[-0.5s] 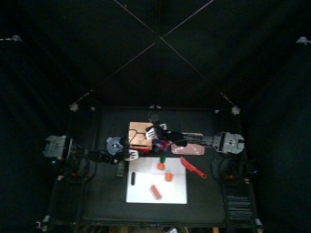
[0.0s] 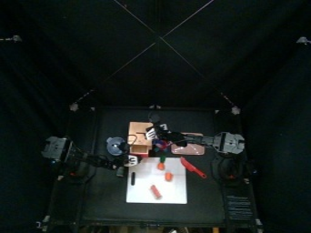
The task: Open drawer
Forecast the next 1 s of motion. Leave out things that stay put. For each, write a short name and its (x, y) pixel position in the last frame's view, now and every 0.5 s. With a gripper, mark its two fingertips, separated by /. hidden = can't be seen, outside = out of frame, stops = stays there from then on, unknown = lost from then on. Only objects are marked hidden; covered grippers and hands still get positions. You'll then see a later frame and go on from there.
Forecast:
left gripper: (141, 160)/(140, 157) (141, 164)/(140, 161) (140, 167)/(141, 161)

